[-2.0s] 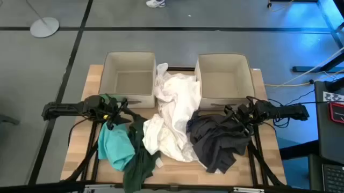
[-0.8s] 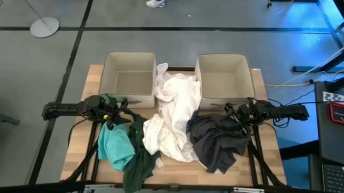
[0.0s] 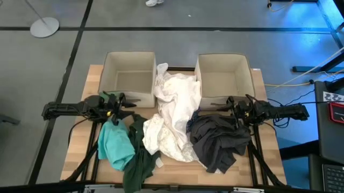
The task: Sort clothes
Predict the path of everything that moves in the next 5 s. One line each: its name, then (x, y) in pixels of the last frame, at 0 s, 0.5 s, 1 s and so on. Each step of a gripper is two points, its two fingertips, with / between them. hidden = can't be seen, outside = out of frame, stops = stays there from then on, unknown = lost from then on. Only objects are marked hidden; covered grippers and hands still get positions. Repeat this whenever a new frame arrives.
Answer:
robot's left gripper: (136, 106)/(135, 112) (136, 106)/(134, 112) (132, 105)/(129, 111) (137, 97)/(136, 105) (154, 93)/(155, 100) (173, 95)/(174, 103) (183, 106)/(184, 114) (184, 112)/(185, 119) (184, 112)/(185, 119) (182, 115)/(182, 116) (184, 112)/(184, 112)

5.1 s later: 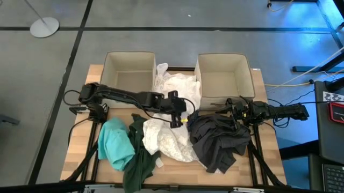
white shirt: (177, 100) (178, 94) (168, 78) (147, 58) (143, 65) (147, 77) (151, 81) stops
robot's left gripper: (184, 109)/(184, 109) (178, 87)/(178, 87) (162, 53)/(162, 53) (118, 16)/(118, 16) (104, 26)/(104, 26) (108, 46)/(108, 46) (120, 68)/(120, 68) (122, 71)/(122, 72) (120, 63)/(124, 66) (146, 60)/(151, 65) (162, 74)/(165, 83)

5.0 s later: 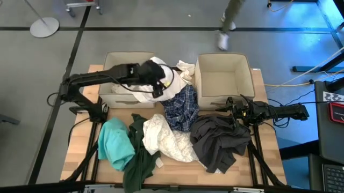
white shirt: (152, 82) (152, 82) (151, 81) (150, 80) (145, 73) (139, 68) (140, 72) stops
robot's left gripper: (162, 74)/(165, 83) (164, 76)/(166, 84) (160, 75)/(161, 80) (160, 75)/(160, 75) (131, 49)/(131, 49) (101, 48)/(101, 48) (114, 68)/(114, 68) (118, 73)/(119, 74) (117, 72)/(122, 76) (137, 54)/(142, 59) (154, 60)/(158, 66)

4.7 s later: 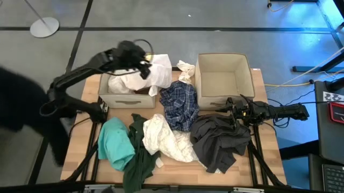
white shirt: (141, 74) (140, 75) (139, 75) (140, 73) (137, 75) (133, 77) (130, 79) stops
robot's left gripper: (147, 59)/(152, 65) (156, 61)/(159, 67) (149, 66)/(150, 68) (149, 60)/(149, 60) (118, 56)/(118, 57) (117, 68)/(117, 68) (121, 73)/(123, 75) (122, 65)/(128, 70) (132, 73)/(137, 78) stops
robot's right gripper: (217, 117)/(216, 111) (217, 117)/(216, 111) (217, 117)/(216, 111) (217, 117)/(216, 111) (217, 117)/(216, 110) (217, 117)/(216, 110) (217, 117)/(216, 110) (217, 115)/(216, 109) (222, 112)/(220, 105) (216, 123)/(215, 117) (213, 132)/(212, 125)

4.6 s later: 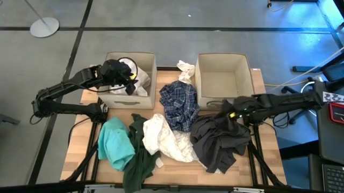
dark gray garment: (219, 140) (219, 140) (219, 140) (219, 140) (220, 140) (221, 140) (220, 140) (212, 131) (202, 105) (224, 59) (225, 61)
robot's right gripper: (215, 127)/(214, 121) (213, 132)/(212, 124) (210, 133)/(209, 126) (209, 136)/(208, 127) (216, 135)/(215, 124) (215, 135)/(213, 126) (212, 130)/(211, 129) (207, 120)/(207, 119) (210, 87)/(210, 87) (237, 40)/(238, 39) (225, 51)/(225, 50)

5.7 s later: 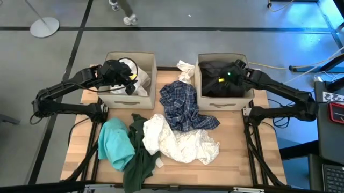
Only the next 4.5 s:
robot's right gripper: (225, 74)/(225, 73) (221, 80)/(222, 78) (221, 76)/(226, 68) (210, 80)/(213, 72) (201, 102)/(201, 92) (196, 117)/(195, 106) (183, 140)/(181, 129) (177, 148)/(176, 138) (173, 147)/(173, 137) (172, 148)/(172, 138)

